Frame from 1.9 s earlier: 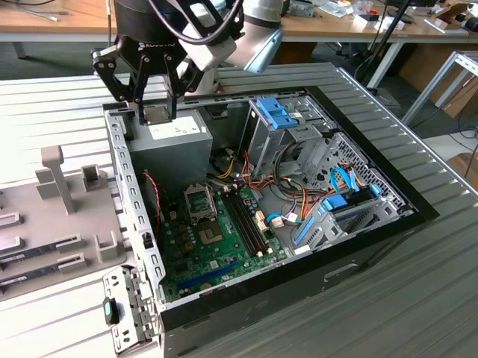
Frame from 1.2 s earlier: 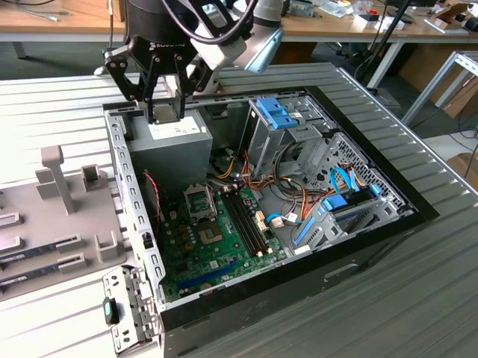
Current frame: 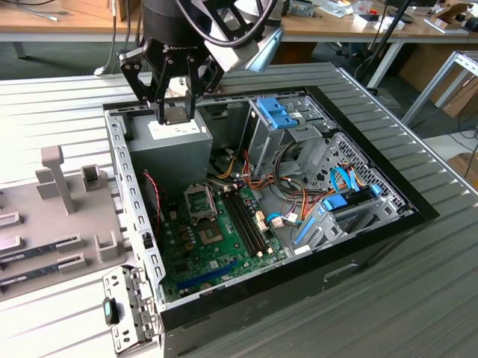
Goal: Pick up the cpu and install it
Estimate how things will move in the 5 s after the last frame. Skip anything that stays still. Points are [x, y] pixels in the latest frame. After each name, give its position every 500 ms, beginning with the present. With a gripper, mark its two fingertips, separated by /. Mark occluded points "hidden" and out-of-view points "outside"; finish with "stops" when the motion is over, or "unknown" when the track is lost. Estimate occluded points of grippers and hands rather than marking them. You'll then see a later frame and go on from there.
square metal CPU chip: [176, 115] [178, 115] [180, 116] [184, 116] [187, 116] [191, 116] [194, 116] [197, 116] [201, 116] [205, 116] [208, 116]
gripper: [187, 114]/[161, 118] [189, 115]/[164, 119] [191, 115]/[166, 119] [195, 115]/[170, 119] [198, 115]/[173, 119] [201, 115]/[177, 119] [205, 115]/[180, 119] [208, 116]/[184, 119] [212, 116]/[188, 119] [215, 116]/[192, 119] [218, 116]/[195, 119]

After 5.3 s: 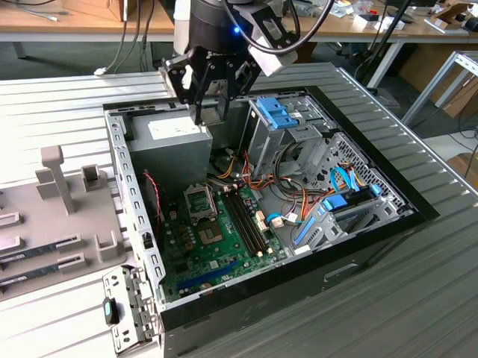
square metal CPU chip: [210, 116] [213, 116] [215, 116] [217, 117] [219, 117] [221, 117] [223, 117] [227, 117] [230, 117] [233, 117] [236, 117]
gripper: [220, 116]/[197, 119] [223, 116]/[200, 120] [225, 116]/[202, 120] [226, 116]/[203, 120] [227, 116]/[205, 120] [230, 116]/[208, 120] [232, 116]/[210, 120] [236, 116]/[214, 120] [239, 116]/[218, 120] [242, 116]/[221, 120] [245, 117]/[224, 120]

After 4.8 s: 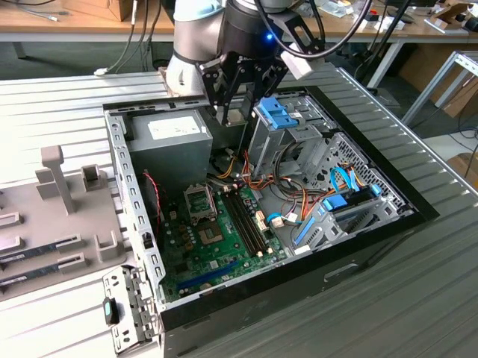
square metal CPU chip: [235, 117] [238, 117] [242, 117] [244, 117] [247, 117] [250, 117] [252, 117] [254, 117] [255, 118] stops
gripper: [244, 117]/[223, 120] [246, 117]/[225, 120] [250, 117]/[229, 120] [252, 117]/[231, 120] [254, 116]/[234, 120] [257, 116]/[237, 120] [259, 116]/[240, 120] [261, 116]/[242, 120] [264, 117]/[244, 120] stops

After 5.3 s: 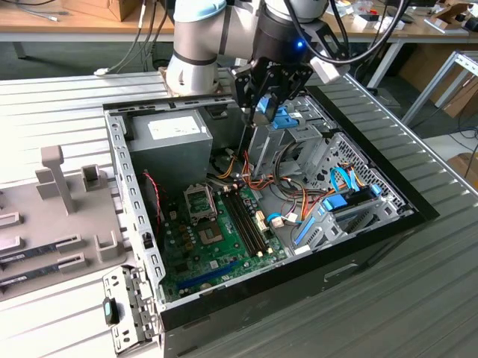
square metal CPU chip: [260, 119] [261, 119] [262, 119] [263, 119] [264, 120] [265, 120] [266, 121] [267, 122] stops
gripper: [267, 118]/[248, 121] [268, 118]/[249, 122] [270, 119]/[251, 122] [270, 119]/[251, 123] [271, 120]/[252, 123] [272, 120]/[253, 123] [273, 120]/[254, 124] [274, 121]/[256, 124] stops

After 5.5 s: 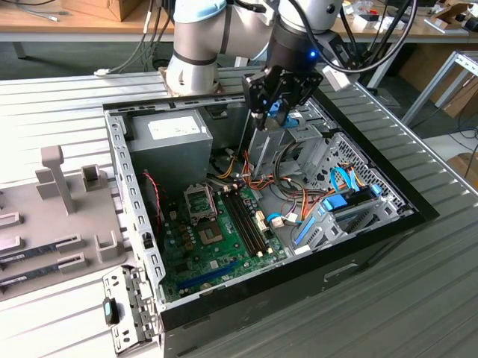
square metal CPU chip: [271, 123] [272, 123] [273, 124] [273, 123] [268, 128] [262, 134] [256, 139] [252, 147] stops
gripper: [278, 122]/[260, 126] [279, 123]/[261, 126] [280, 123]/[262, 126] [280, 122]/[262, 125] [275, 126]/[257, 129] [268, 133]/[249, 137] [263, 141]/[243, 145] [260, 146]/[241, 150] stops

